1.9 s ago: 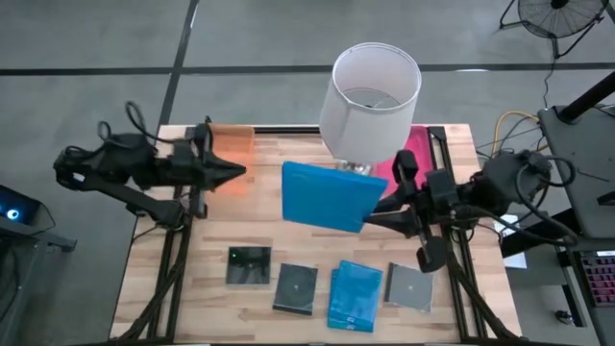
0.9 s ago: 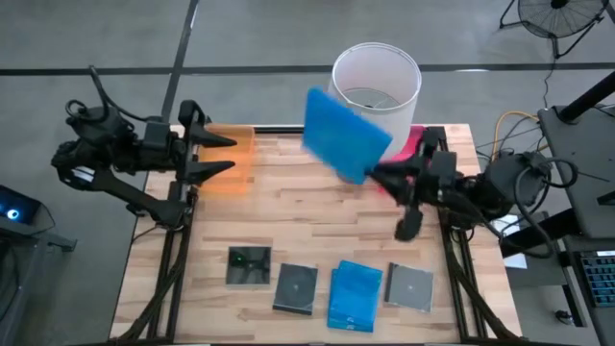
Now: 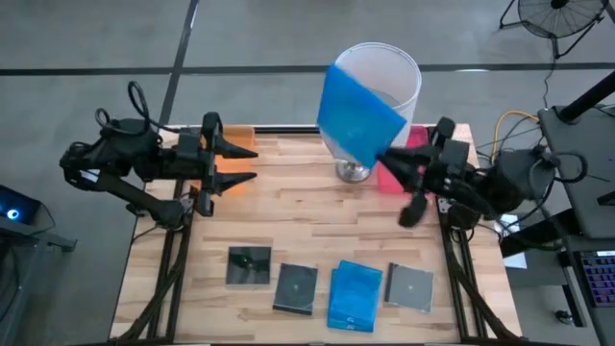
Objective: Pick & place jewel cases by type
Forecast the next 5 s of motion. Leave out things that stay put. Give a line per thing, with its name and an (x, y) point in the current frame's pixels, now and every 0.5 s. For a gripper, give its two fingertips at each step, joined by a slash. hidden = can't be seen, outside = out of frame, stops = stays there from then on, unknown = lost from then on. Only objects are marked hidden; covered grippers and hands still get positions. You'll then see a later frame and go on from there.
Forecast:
blue Blu-ray case: (357, 115) (408, 232) (426, 305) (355, 225) (319, 171) (310, 170) (305, 174) (303, 176) (297, 170) (274, 157) (245, 167)
robot's left gripper: (261, 157)/(261, 174) (262, 158)/(261, 174) (262, 158)/(261, 174) (261, 157)/(259, 174) (266, 157)/(264, 174) (279, 162)/(278, 179) (288, 168)/(286, 184) (282, 173)/(282, 174) (279, 171)/(279, 172) (254, 159)/(253, 159) (181, 220)/(181, 221)
robot's right gripper: (375, 154)/(376, 152) (431, 281)/(428, 279) (435, 290)/(432, 288) (364, 210)/(363, 207) (348, 186)/(348, 183) (343, 184)/(343, 182) (338, 192)/(337, 190) (338, 191)/(337, 189) (340, 193)/(338, 184) (362, 178)/(360, 169) (355, 157)/(356, 153)

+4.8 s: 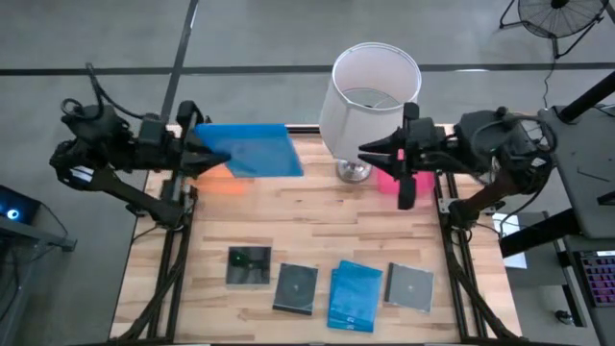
blue Blu-ray case: (251, 150) (236, 193) (220, 236) (247, 219) (276, 179) (287, 153) (256, 113) (212, 73) (211, 86) (210, 104) (208, 122)
robot's left gripper: (233, 156)/(233, 157) (122, 261)/(122, 261) (156, 266)/(156, 266) (238, 193)/(238, 193) (262, 160)/(262, 160) (271, 154)/(271, 154) (238, 124)/(239, 125) (191, 82)/(192, 82) (200, 101)/(200, 101) (203, 106)/(204, 106) (206, 134)/(206, 134)

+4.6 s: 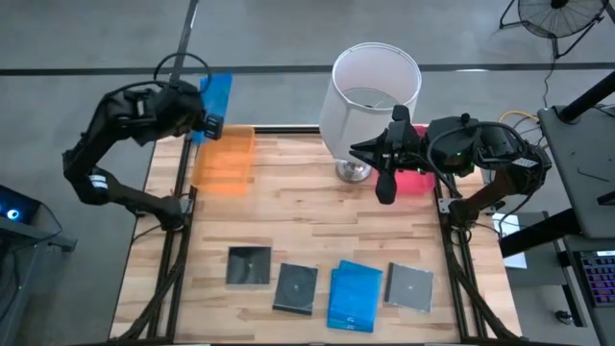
blue Blu-ray case: (209, 108) (207, 125) (205, 143) (204, 157) (207, 158) (209, 159) (211, 160) (213, 162) (224, 164) stops
robot's left gripper: (204, 111)/(204, 111) (205, 138)/(205, 138) (207, 152)/(207, 152) (203, 157)/(204, 157) (208, 154)/(208, 154) (210, 153)/(212, 153) (211, 153)/(214, 154) (210, 154)/(217, 156) (219, 149)/(226, 151) (225, 160)/(226, 160) (231, 180)/(231, 180)

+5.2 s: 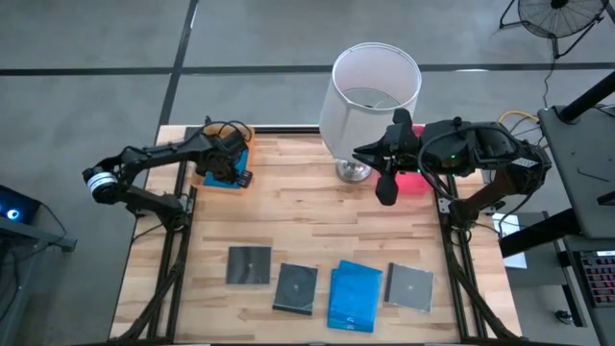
robot's left gripper: (231, 182)/(231, 182) (234, 186)/(234, 186) (235, 186)/(235, 186) (237, 171)/(237, 171) (247, 158)/(247, 158) (248, 183)/(248, 183) (253, 194)/(253, 194) (243, 202)/(243, 202) (254, 212)/(254, 212) (275, 228)/(275, 228) (282, 233)/(282, 233)
robot's right gripper: (353, 156)/(353, 153) (353, 154)/(353, 151) (353, 154)/(354, 151) (353, 154)/(354, 152) (353, 155)/(354, 153) (348, 170)/(348, 167) (339, 187)/(340, 184) (344, 210)/(344, 207) (354, 238)/(354, 235) (368, 265)/(369, 262) (391, 277)/(393, 274)

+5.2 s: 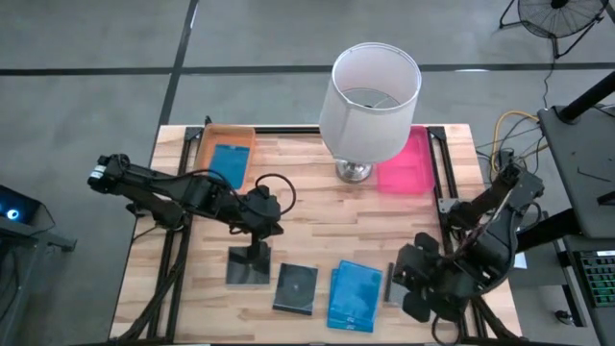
robot's left gripper: (282, 232)/(282, 232) (290, 232)/(290, 232) (294, 227)/(294, 227) (297, 222)/(297, 222) (297, 221)/(297, 221) (303, 232)/(303, 232) (318, 253)/(318, 253) (320, 260)/(320, 260) (322, 259)/(322, 259) (322, 266)/(322, 266) (323, 268)/(323, 268)
robot's right gripper: (394, 281)/(394, 278) (400, 278)/(400, 275) (408, 292)/(408, 289) (411, 300)/(411, 297) (413, 303)/(409, 294) (403, 295)/(398, 282) (394, 303)/(389, 290) (388, 300)/(380, 290) (386, 295)/(378, 287) (384, 297)/(376, 289) (382, 299)/(374, 291)

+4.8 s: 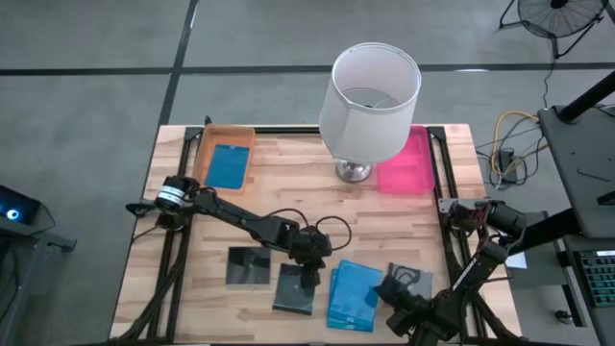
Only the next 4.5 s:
blue Blu-ray case: (357, 291) (357, 291) (357, 293) (356, 298) (355, 298) (351, 298) (343, 295) (315, 272) (300, 265) (281, 227)
robot's left gripper: (323, 268)/(323, 268) (329, 271)/(329, 271) (340, 276)/(340, 276) (340, 276)/(340, 276) (339, 276)/(339, 276) (337, 263)/(337, 263) (321, 233)/(321, 233) (293, 219)/(293, 219) (264, 200)/(264, 200) (248, 193)/(248, 193)
robot's right gripper: (382, 297)/(374, 289) (383, 296)/(374, 290) (379, 293)/(371, 286) (377, 294)/(369, 286) (371, 292)/(366, 285) (366, 292)/(366, 292) (359, 287)/(359, 286) (335, 271)/(335, 271) (323, 265)/(324, 265) (304, 239)/(304, 238)

